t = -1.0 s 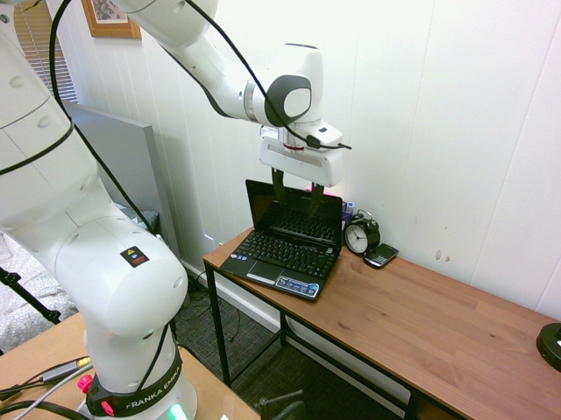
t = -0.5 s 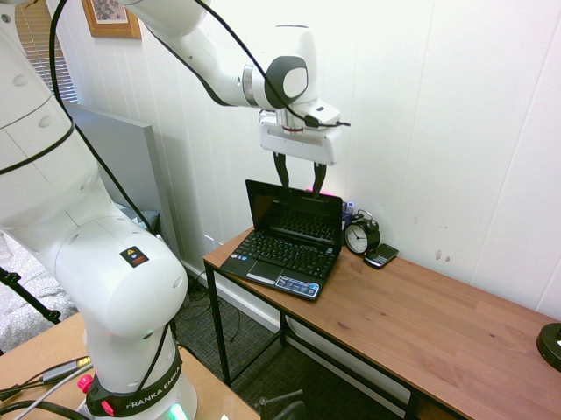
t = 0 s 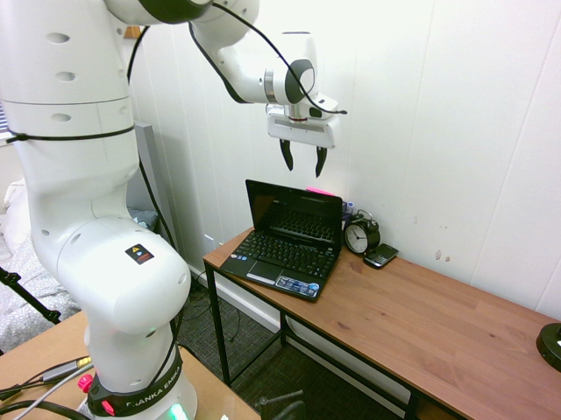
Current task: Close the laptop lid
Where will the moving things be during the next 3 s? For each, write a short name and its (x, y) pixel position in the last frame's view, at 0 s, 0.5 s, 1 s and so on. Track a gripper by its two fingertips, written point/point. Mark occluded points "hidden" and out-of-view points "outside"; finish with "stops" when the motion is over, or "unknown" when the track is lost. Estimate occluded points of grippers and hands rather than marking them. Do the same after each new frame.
black laptop: (286, 240) (286, 240) (286, 240) (285, 242) (283, 248) (280, 261) (280, 263)
gripper: (318, 175)/(293, 168) (308, 187)/(288, 181) (302, 192)/(292, 189) (294, 197)/(293, 197) (286, 213)/(286, 213) (284, 237)/(284, 237) (284, 257)/(284, 257)

